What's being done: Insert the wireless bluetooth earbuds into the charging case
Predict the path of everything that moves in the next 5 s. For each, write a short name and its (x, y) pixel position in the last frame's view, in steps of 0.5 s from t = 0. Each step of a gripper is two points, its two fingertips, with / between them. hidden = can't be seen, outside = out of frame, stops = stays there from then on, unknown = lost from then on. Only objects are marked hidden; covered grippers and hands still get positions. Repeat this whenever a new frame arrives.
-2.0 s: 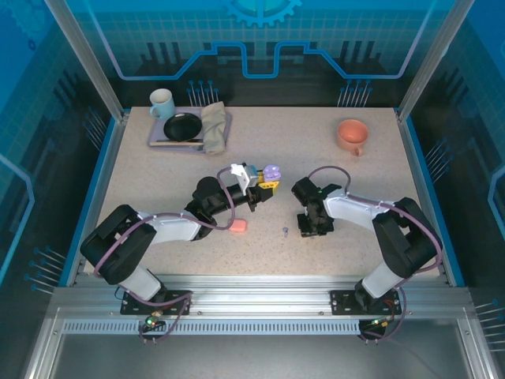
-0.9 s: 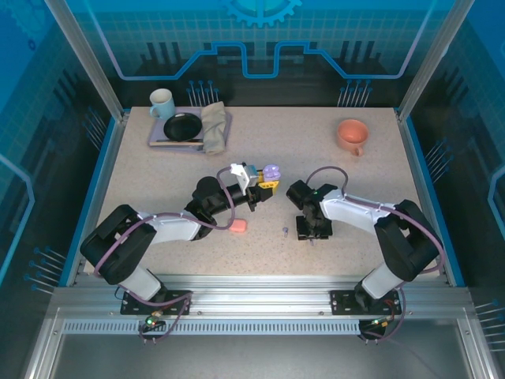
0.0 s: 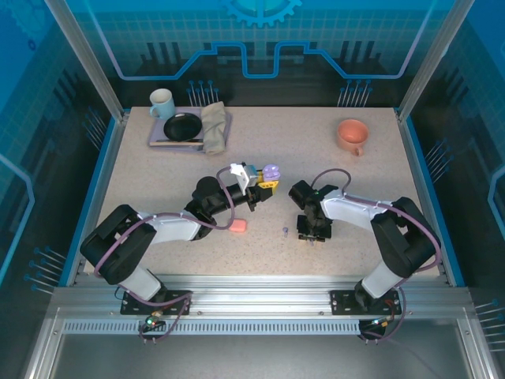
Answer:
purple charging case: (271, 173) (271, 173) (271, 173) (272, 173) (273, 173) (274, 173) (277, 169) (279, 164) stops
robot's left gripper: (274, 177)/(277, 181) (274, 177)/(277, 181) (274, 177)/(277, 181) (274, 177)/(277, 181) (275, 178)/(277, 183) (277, 176)/(280, 180) (282, 170)/(284, 174) (283, 167)/(286, 171) stops
robot's right gripper: (306, 238)/(315, 239) (307, 238)/(312, 239) (312, 235)/(316, 236) (316, 216)/(320, 218) (312, 190)/(316, 192) (307, 159)/(310, 161) (298, 148)/(301, 150) (290, 151)/(293, 153) (285, 157)/(289, 159) stops

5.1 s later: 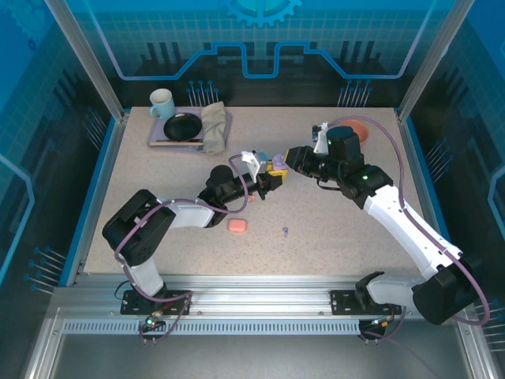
purple charging case: (279, 163) (280, 165) (280, 166) (280, 165) (280, 164) (281, 165) (281, 166) (280, 170) (277, 188) (277, 196) (278, 196)
robot's left gripper: (283, 166)/(286, 171) (284, 170)/(287, 174) (284, 171)/(287, 175) (284, 169)/(287, 173) (285, 168)/(287, 172) (284, 168)/(287, 173) (284, 170)/(287, 174) (284, 172)/(287, 176) (278, 192)/(281, 196) (278, 204)/(280, 208) (279, 201)/(281, 205)
robot's right gripper: (286, 157)/(289, 158) (285, 160)/(288, 161) (282, 162)/(288, 164) (281, 160)/(289, 162) (280, 159)/(288, 160) (278, 158)/(286, 159) (280, 161)/(292, 162) (277, 165)/(288, 165) (278, 185)/(286, 186) (290, 202)/(294, 203) (302, 215)/(306, 216)

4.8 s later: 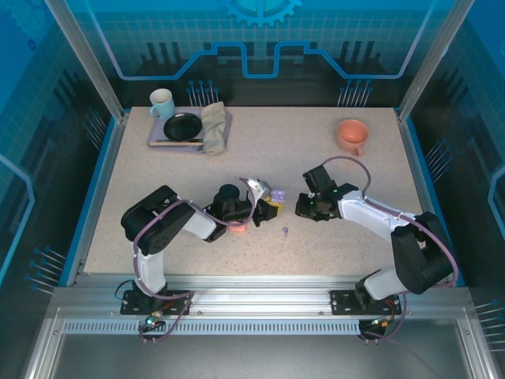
purple charging case: (278, 197) (278, 196) (277, 193) (276, 191) (276, 191) (276, 190) (279, 185) (284, 178) (287, 175) (288, 171) (290, 167)
robot's left gripper: (279, 202)/(281, 206) (279, 201)/(281, 204) (279, 197)/(282, 201) (278, 197)/(281, 200) (278, 196)/(280, 200) (278, 195)/(280, 199) (282, 188)/(284, 192) (287, 182)/(289, 185) (291, 178)/(293, 183) (291, 174)/(293, 180) (292, 170)/(295, 176)
robot's right gripper: (300, 211)/(304, 212) (303, 219)/(311, 220) (306, 214)/(317, 216) (305, 216)/(315, 217) (306, 217)/(312, 217) (307, 211)/(311, 211) (305, 182)/(309, 183) (298, 163)/(302, 164) (296, 156)/(299, 157) (299, 153)/(302, 154) (297, 163)/(300, 163)

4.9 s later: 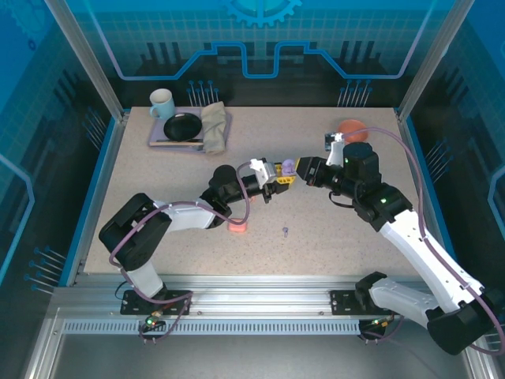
purple charging case: (290, 167) (290, 167) (289, 167) (289, 167) (289, 167) (286, 166) (272, 164) (268, 167) (265, 165) (264, 164) (262, 162)
purple earbud: hidden hidden hidden hidden hidden (288, 167) (275, 164) (271, 167) (268, 165) (267, 164) (265, 162)
robot's left gripper: (292, 171)/(294, 176) (292, 171)/(295, 176) (292, 171)/(295, 177) (292, 171)/(295, 177) (292, 171)/(295, 177) (288, 169)/(290, 174) (275, 167)/(277, 172) (271, 170)/(274, 175) (268, 168)/(271, 173) stops
robot's right gripper: (297, 163)/(300, 163) (295, 162)/(298, 163) (294, 163)/(297, 163) (292, 167)/(295, 167) (293, 169)/(304, 171) (306, 159)/(322, 162) (301, 214)/(316, 218) (287, 229)/(300, 231) (281, 229)/(292, 230) stops

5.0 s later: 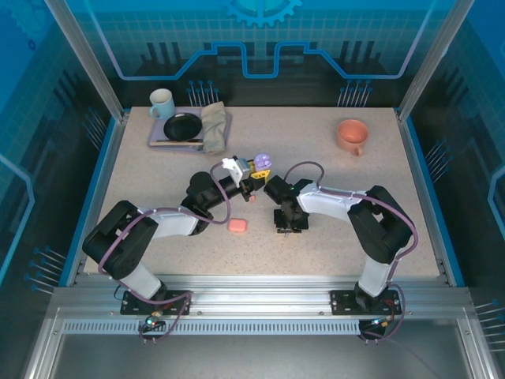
purple charging case: (262, 162) (262, 162) (262, 162) (264, 164) (269, 171) (277, 169) stops
purple earbud: (265, 162) (265, 162) (265, 162) (267, 165) (273, 172) (280, 169) hidden hidden hidden hidden hidden
robot's left gripper: (266, 165)/(269, 170) (266, 165)/(269, 170) (266, 165)/(269, 170) (267, 168)/(270, 172) (272, 175)/(275, 179) (281, 173)/(283, 177) (284, 175)/(285, 179) stops
robot's right gripper: (284, 231)/(290, 231) (286, 231)/(289, 231) (290, 224)/(294, 224) (303, 207)/(307, 207) (302, 174)/(305, 174) (289, 162)/(293, 162) (279, 163)/(282, 162) (282, 164)/(285, 163) (283, 166)/(286, 165) (282, 165)/(284, 164) (280, 171)/(282, 171)

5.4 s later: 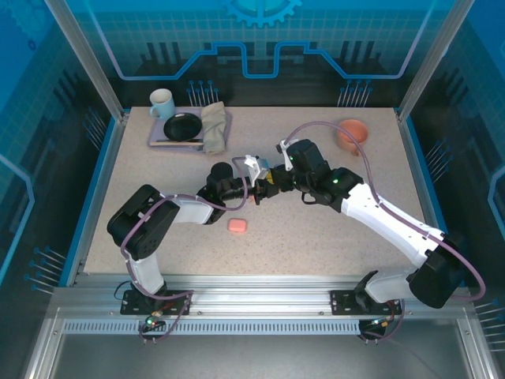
purple charging case: (279, 171) (279, 170) (281, 171) (282, 174) (293, 170) (302, 161) (300, 173) (300, 173) hidden (300, 173) (300, 173)
robot's left gripper: (283, 177)/(285, 182) (284, 175)/(285, 180) (284, 175)/(285, 180) (285, 178)/(287, 183) (296, 176)/(297, 180) (305, 171)/(308, 169) (303, 182)/(307, 179) (289, 186)/(310, 173) (231, 159)/(254, 146) (171, 173)/(190, 153) (159, 181)/(175, 158)
robot's right gripper: (276, 172)/(283, 170) (273, 167)/(286, 164) (285, 141)/(298, 142) (282, 161)/(292, 161) (303, 164)/(315, 166) (325, 177)/(336, 181) (323, 183)/(335, 188) (323, 180)/(339, 187) (281, 206)/(305, 209) (232, 214)/(260, 215) (230, 222)/(254, 222)

